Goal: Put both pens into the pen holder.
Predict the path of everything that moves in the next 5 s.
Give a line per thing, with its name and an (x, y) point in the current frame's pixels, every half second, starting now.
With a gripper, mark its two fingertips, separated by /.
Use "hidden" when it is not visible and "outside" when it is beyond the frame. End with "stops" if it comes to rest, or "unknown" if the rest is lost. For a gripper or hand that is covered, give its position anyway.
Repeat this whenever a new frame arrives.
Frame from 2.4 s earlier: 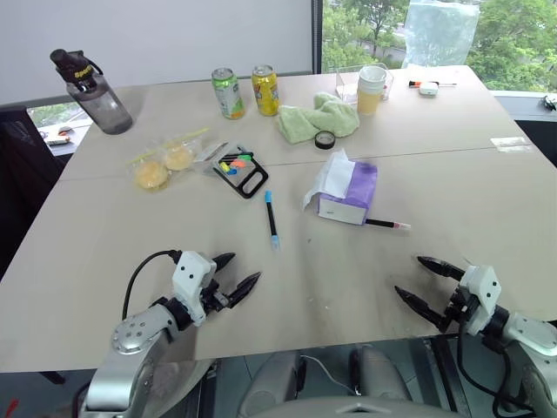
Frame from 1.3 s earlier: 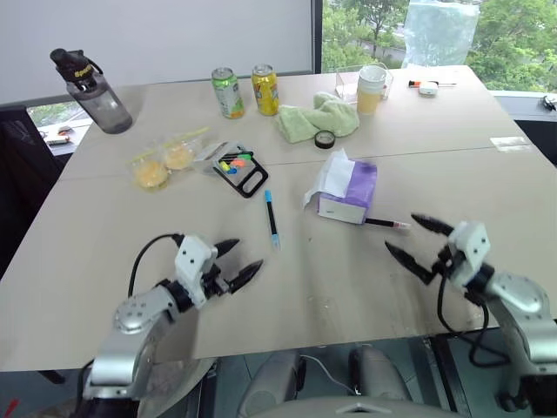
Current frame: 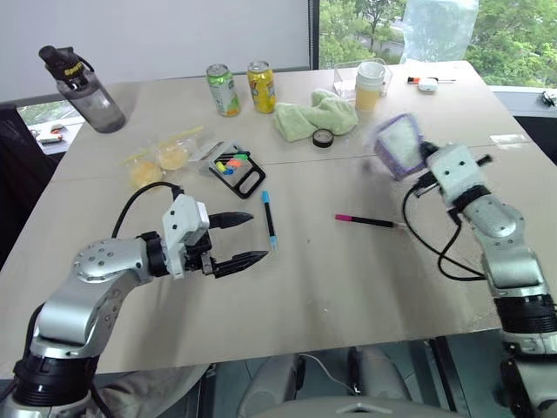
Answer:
purple tissue pack: (401, 146) (460, 144) (470, 146) (471, 146) (475, 148) stops
black pen with pink cap: (373, 222) (369, 221) (372, 222) (373, 222) (373, 222) (373, 222) (373, 220) (348, 196) (341, 184) (319, 175) (277, 166)
left gripper: (254, 216)/(269, 253) (257, 215)/(271, 251) (253, 219)/(269, 254) (249, 218)/(274, 237) (265, 222)/(287, 244) (262, 234)/(275, 272) (261, 216)/(279, 250) (304, 175)/(325, 186) (328, 161)/(336, 163) (315, 156)/(321, 159) (291, 160)/(295, 168)
right gripper: (424, 144)/(402, 157) (517, 114)/(463, 140) (430, 164)/(394, 190) (397, 208)/(376, 236) (400, 215)/(379, 243) (396, 212)/(379, 235) (389, 225)/(383, 234) (366, 211)/(362, 217) (357, 204)/(353, 211) (387, 204)/(372, 223) (404, 202)/(390, 228)

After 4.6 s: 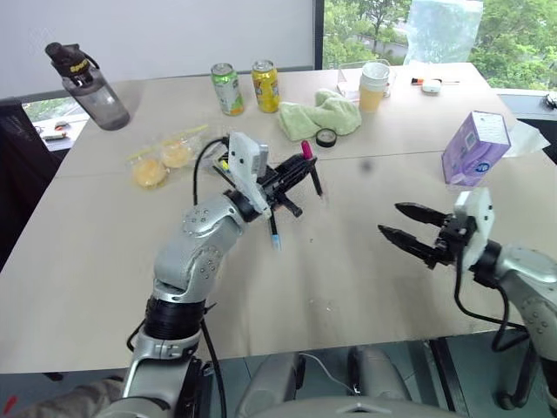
black pen with pink cap: (314, 173) (268, 165) (255, 157) (255, 156) (243, 156) (235, 157) (227, 154) (225, 153) (228, 152) (223, 154) (222, 156)
left gripper: (311, 155)/(317, 159) (286, 161)/(289, 171) (270, 154)/(274, 164) (270, 152)/(274, 162) (257, 152)/(262, 161) (233, 132)/(264, 172) (241, 143)/(275, 174) (262, 181)/(292, 208) (243, 208)/(271, 230) (259, 212)/(291, 224) (256, 212)/(286, 219)
right gripper: (394, 205)/(378, 226) (406, 201)/(393, 228) (406, 201)/(393, 228) (406, 201)/(393, 228) (406, 200)/(393, 227) (407, 199)/(393, 226) (409, 201)/(394, 228) (393, 207)/(379, 234) (372, 208)/(356, 234) (377, 211)/(360, 237) (378, 214)/(361, 239)

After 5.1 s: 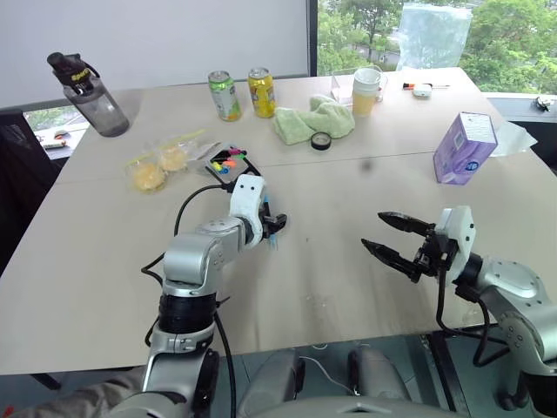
purple tissue pack: (466, 148) (455, 145) (445, 149) (440, 146) (449, 145) (460, 143) (462, 143) stops
black pen with pink cap: (222, 156) (212, 159) (211, 165) hidden hidden hidden hidden hidden (215, 152) stops
black pen with blue cap: (270, 222) (262, 224) (259, 226) (251, 226) (257, 206) (273, 178) (265, 119) (269, 132) (271, 160) (246, 155) (242, 146)
left gripper: (255, 212)/(285, 218) (248, 213)/(281, 217) (246, 212)/(274, 212) (244, 213)/(252, 213) (254, 196)/(262, 197) (270, 171)/(278, 172) (265, 116)/(271, 118) (270, 128)/(275, 134) (276, 155)/(279, 163) (252, 151)/(255, 159) (245, 142)/(250, 148)
right gripper: (378, 214)/(361, 239) (379, 216)/(362, 241) (378, 215)/(360, 240) (381, 216)/(363, 239) (387, 210)/(369, 233) (394, 203)/(375, 227) (392, 198)/(374, 222) (391, 196)/(376, 221) (393, 195)/(378, 219) (393, 197)/(378, 223) (393, 199)/(378, 225)

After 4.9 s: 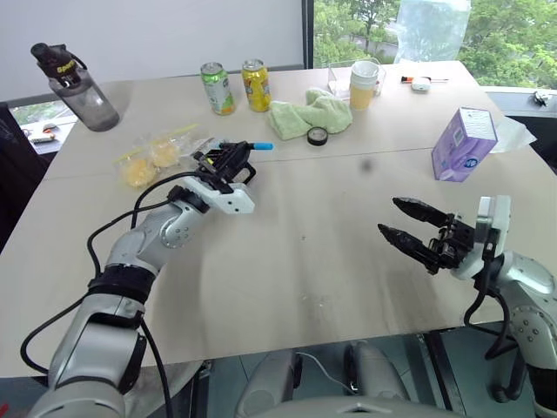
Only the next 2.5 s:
black pen with blue cap: (242, 146) (240, 147) (238, 147) (236, 153) (211, 151) (208, 153)
left gripper: (245, 142)/(250, 148) (245, 142)/(249, 148) (244, 142)/(248, 149) (223, 125)/(250, 159) (190, 113)/(227, 152) (198, 117)/(235, 147)

